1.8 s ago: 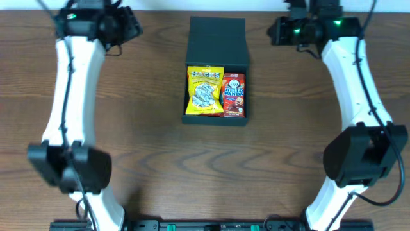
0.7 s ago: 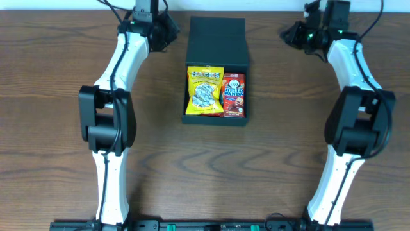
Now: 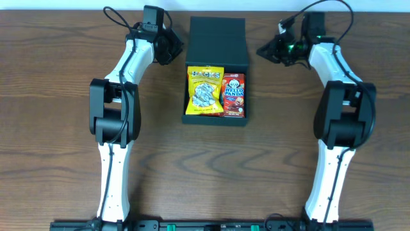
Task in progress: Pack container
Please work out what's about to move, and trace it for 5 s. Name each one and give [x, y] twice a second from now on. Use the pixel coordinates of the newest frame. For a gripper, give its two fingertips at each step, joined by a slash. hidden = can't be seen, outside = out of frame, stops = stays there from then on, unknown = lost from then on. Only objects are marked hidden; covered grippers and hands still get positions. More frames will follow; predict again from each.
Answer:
dark green box with hinged lid: [216, 72] [216, 72] [217, 68] [217, 65] [218, 62] [218, 62] [217, 78] [215, 101] stops
robot's left gripper: [180, 50]/[181, 49] [182, 51]/[182, 50] [179, 50]/[179, 50] [179, 36]/[179, 36] [187, 26]/[188, 26] [199, 22]/[200, 21] [205, 27]/[205, 27] [205, 28]/[205, 28] [213, 27]/[213, 27] [196, 24]/[196, 24] [209, 38]/[209, 38]
robot's right gripper: [257, 52]/[257, 52] [246, 57]/[246, 57] [242, 47]/[242, 47] [241, 44]/[241, 44] [240, 43]/[240, 43] [240, 44]/[240, 44] [239, 44]/[239, 44] [240, 43]/[240, 43] [262, 35]/[262, 35] [291, 37]/[291, 37] [299, 25]/[299, 25]

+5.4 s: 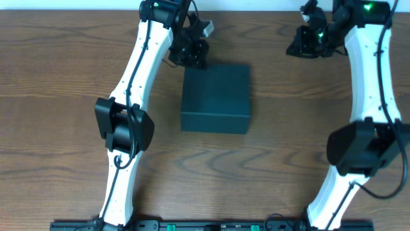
robot's left gripper: [205, 68]/[205, 68] [198, 63]/[199, 63] [193, 98]/[193, 99] [203, 103]/[204, 103] [205, 105]/[206, 105] [206, 106]/[207, 106] [207, 106]/[208, 106] [211, 107]/[211, 108] stops
robot's right gripper: [287, 52]/[287, 52] [289, 67]/[289, 67] [282, 103]/[282, 103] [278, 113]/[278, 113] [267, 118]/[267, 118] [250, 114]/[250, 114] [238, 115]/[238, 115] [236, 115]/[236, 115] [234, 140]/[234, 140] [220, 129]/[220, 129] [221, 128]/[221, 128]

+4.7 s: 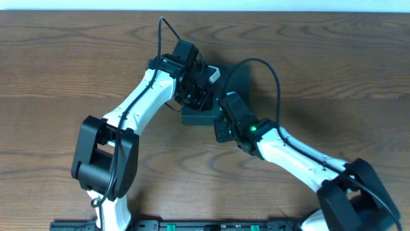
robot's left gripper: [211, 107]/[211, 107] [211, 109]/[211, 109] [200, 93]/[201, 94] [161, 78]/[191, 91] [157, 93]/[187, 105] [155, 98]/[185, 110] [83, 118]/[128, 126] [89, 139]/[126, 138] [99, 147]/[132, 144] [100, 148]/[133, 146] [103, 151]/[135, 148]
robot's right gripper: [222, 125]/[222, 125] [224, 133]/[224, 133] [253, 104]/[253, 104] [249, 107]/[282, 103] [250, 127]/[283, 123] stops

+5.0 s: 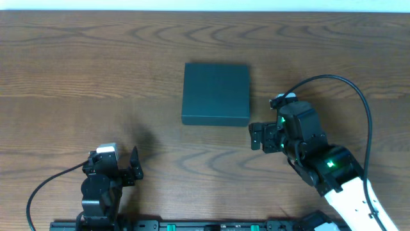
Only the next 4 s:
robot's right gripper: [250, 127]/[283, 123] [250, 127]/[283, 123] [251, 126]/[285, 122] [293, 129]/[332, 127] [290, 149]/[326, 146] [282, 155]/[315, 153] [278, 159]/[310, 157] stops

